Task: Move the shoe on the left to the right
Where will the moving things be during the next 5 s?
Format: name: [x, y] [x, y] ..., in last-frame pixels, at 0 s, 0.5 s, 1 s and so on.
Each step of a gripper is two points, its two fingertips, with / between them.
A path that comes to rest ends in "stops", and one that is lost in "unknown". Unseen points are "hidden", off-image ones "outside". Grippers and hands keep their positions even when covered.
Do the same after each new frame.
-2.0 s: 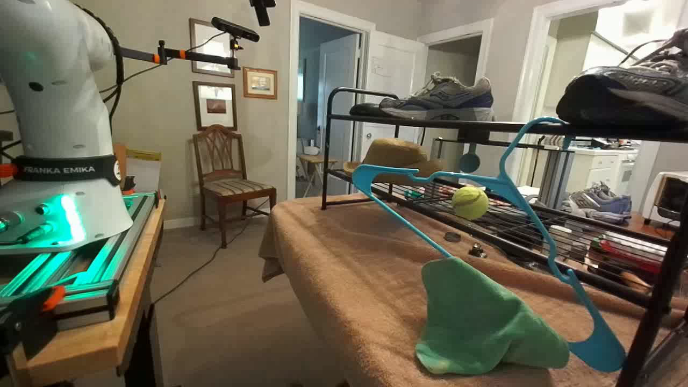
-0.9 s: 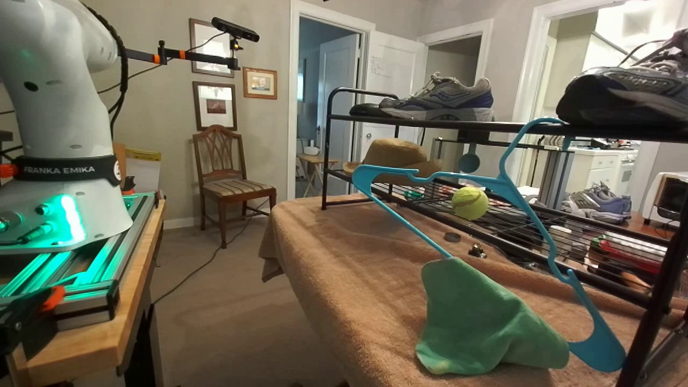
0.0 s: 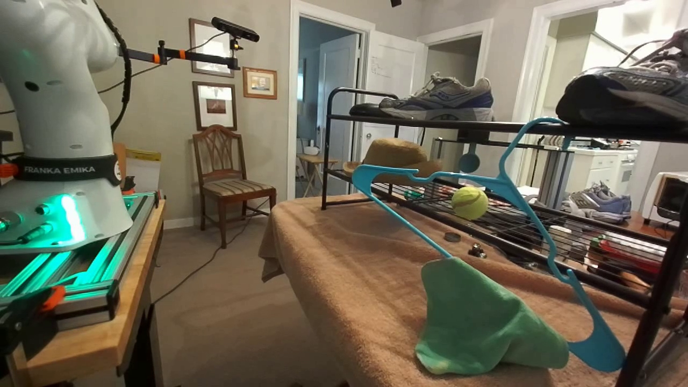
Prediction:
grey and blue running shoe: [442, 101] [442, 101] [442, 101] [442, 101] [442, 101] [442, 101] [442, 102] [441, 97] [443, 78] [458, 59] [473, 47]
gripper: outside/[397, 5] outside/[400, 4] [423, 22]/[416, 29] [435, 50]/[428, 53] [439, 67]/[433, 68] [440, 80]/[437, 80] [438, 85]/[438, 85] [442, 72]/[442, 72] [454, 38]/[454, 38] [464, 18]/[464, 18] [478, 3]/[478, 3]

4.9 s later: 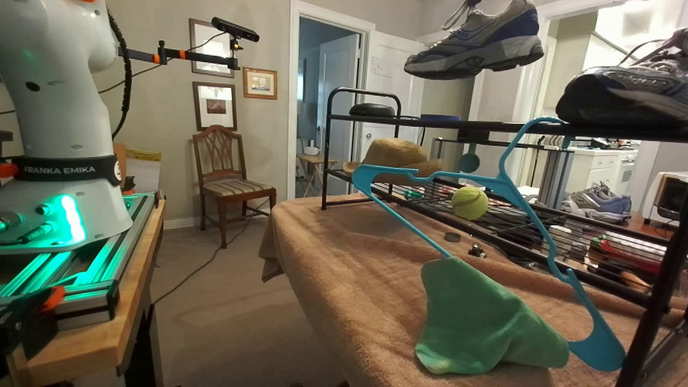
grey and blue running shoe: [477, 45] [464, 51] [473, 51] [485, 55] [500, 62] [512, 67] [526, 69] [532, 68] [525, 69] [524, 69] [534, 71]
gripper: [476, 4]/[476, 4] [473, 4]/[472, 4] [481, 0]/[479, 1] outside/[503, 0] [519, 12]/[517, 13] [531, 17]/[530, 17] [537, 19]/[536, 19] [545, 16]/[543, 17] [539, 17]/[536, 18] [543, 15]/[540, 16] [561, 15]/[557, 16]

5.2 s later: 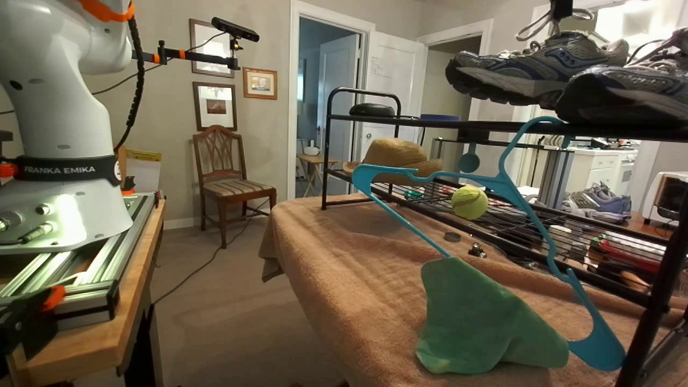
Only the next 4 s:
grey and blue running shoe: [539, 73] [546, 82] [548, 87] stops
gripper: [564, 18]/[562, 19] [574, 28]/[572, 29] [577, 35]/[575, 36] [571, 40]/[570, 40] [578, 39]/[578, 40] [561, 3]/[568, 3] outside outside outside

